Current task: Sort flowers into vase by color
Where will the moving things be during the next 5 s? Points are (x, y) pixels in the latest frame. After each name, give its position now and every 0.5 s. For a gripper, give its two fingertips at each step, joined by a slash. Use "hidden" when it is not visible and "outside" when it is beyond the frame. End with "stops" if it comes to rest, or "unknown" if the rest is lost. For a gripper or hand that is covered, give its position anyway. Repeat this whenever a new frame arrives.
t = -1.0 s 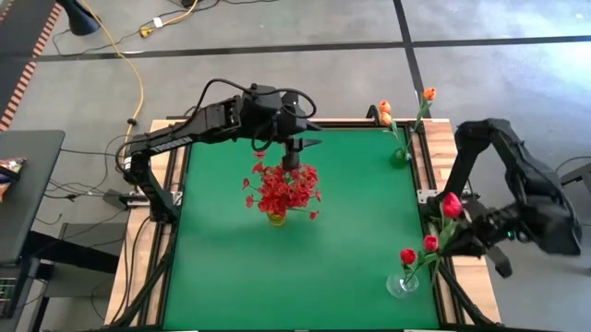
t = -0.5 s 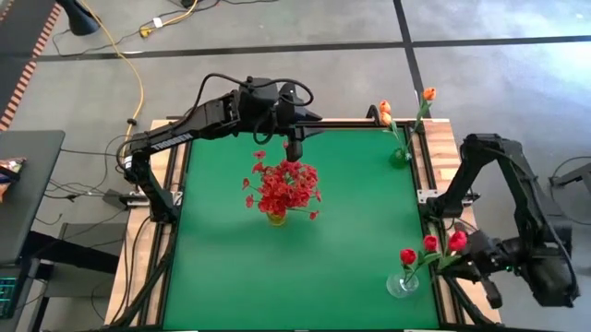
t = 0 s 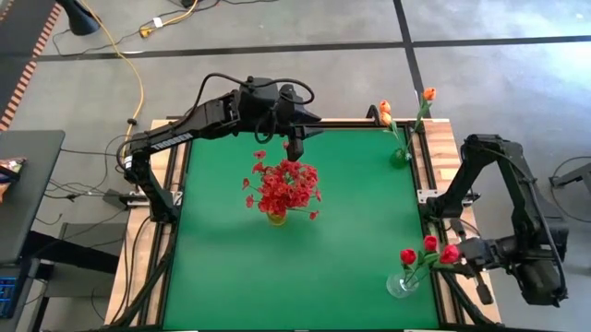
red tulip: (437, 264) (431, 268) (425, 272) (418, 278) (411, 284) stops
robot's left gripper: (320, 121)/(322, 131) (320, 120)/(322, 130) (319, 120)/(322, 129) (319, 119)/(322, 129) (319, 119)/(322, 129) (323, 114)/(325, 124) (316, 112)/(318, 122) (297, 119)/(298, 129) (266, 118)/(267, 129) (228, 127)/(231, 136) (213, 148)/(216, 156)
robot's right gripper: (432, 268)/(431, 267) (429, 267)/(428, 266) (422, 275)/(422, 271) (426, 279)/(424, 272) (433, 284)/(429, 268) (442, 260)/(441, 250) (420, 223)/(420, 223) (388, 192)/(388, 192) (363, 178)/(363, 178) (349, 164)/(349, 164) (351, 167)/(351, 167)

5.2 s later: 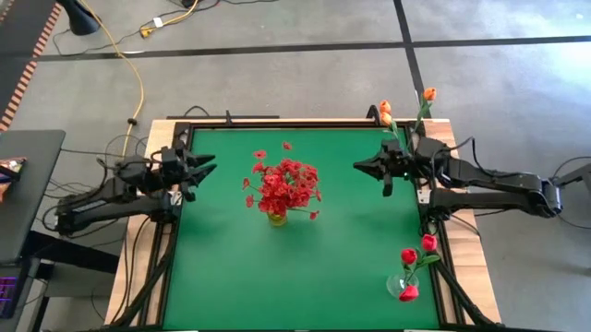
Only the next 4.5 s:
robot's left gripper: (216, 157)/(217, 164) (228, 169)/(229, 175) (232, 173)/(233, 179) stops
robot's right gripper: (353, 165)/(353, 165) (358, 174)/(358, 173) (366, 179)/(366, 179) (369, 185)/(369, 184) stops

